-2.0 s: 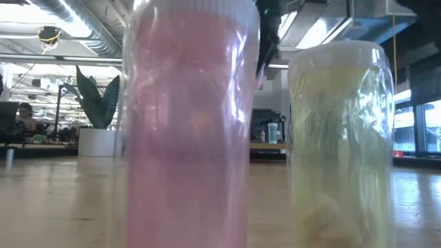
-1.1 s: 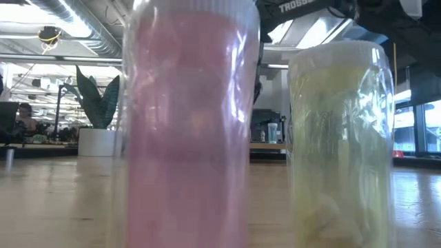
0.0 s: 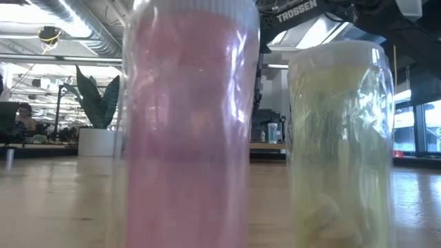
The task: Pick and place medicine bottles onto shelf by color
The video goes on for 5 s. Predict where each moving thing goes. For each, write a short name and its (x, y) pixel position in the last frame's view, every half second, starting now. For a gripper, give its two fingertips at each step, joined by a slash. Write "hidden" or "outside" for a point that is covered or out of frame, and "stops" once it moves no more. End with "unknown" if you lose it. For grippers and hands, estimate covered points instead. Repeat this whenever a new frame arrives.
right gripper: (243, 127)/(248, 125) (243, 131)/(248, 130) (242, 131)/(248, 130) (241, 132)/(249, 130) (241, 122)/(252, 121) (242, 96)/(255, 95) (239, 56)/(255, 54) (228, 48)/(247, 47) (217, 40)/(238, 40) (207, 62)/(231, 62) (198, 93)/(224, 93)

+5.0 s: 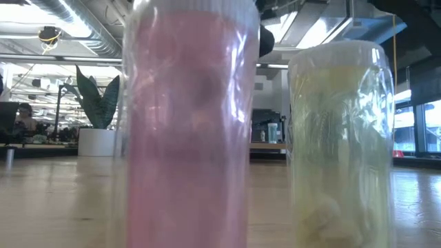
right gripper: (198, 93)/(224, 93) (193, 111)/(221, 111) (191, 125)/(220, 125) (190, 137)/(219, 137) (191, 145)/(219, 145) (193, 147)/(215, 147) (196, 146)/(212, 146) (196, 141)/(212, 141) (202, 107)/(216, 107) (219, 69)/(232, 69) (247, 56)/(254, 56)

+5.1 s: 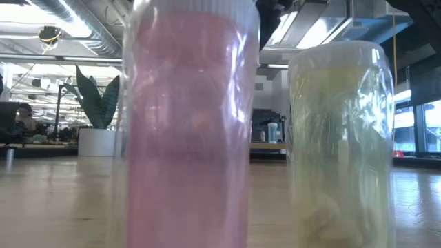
blue medicine bottle: hidden (267, 67) (273, 83) (274, 98) (274, 113) (275, 121) (278, 128) stops
right gripper: (253, 54)/(258, 53) (265, 69)/(268, 67) (272, 86)/(274, 82) (273, 101)/(274, 97) (273, 116)/(275, 112) (275, 124)/(276, 119) (279, 132)/(278, 127) (280, 135)/(278, 130) (280, 136)/(278, 131) (280, 136)/(278, 131) (279, 136)/(274, 134)

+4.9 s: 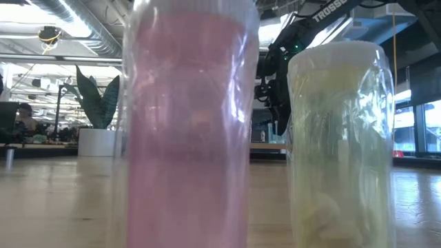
right gripper: (280, 136)/(274, 134) (278, 136)/(273, 134) (267, 115)/(263, 113) (258, 67)/(254, 66) (249, 34)/(241, 34) outside outside outside outside outside outside

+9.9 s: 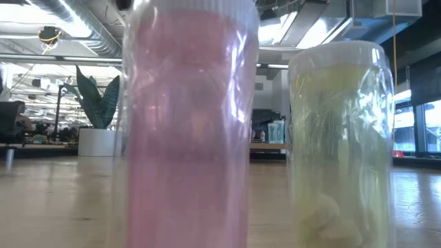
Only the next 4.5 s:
left gripper: (122, 10)/(146, 10) (152, 56)/(176, 56) (172, 102)/(196, 102) (179, 119)/(200, 119) (186, 136)/(204, 136) (188, 140)/(204, 140) (184, 126)/(198, 126) (162, 77)/(177, 77) (127, 21)/(139, 21) (107, 8)/(116, 6)

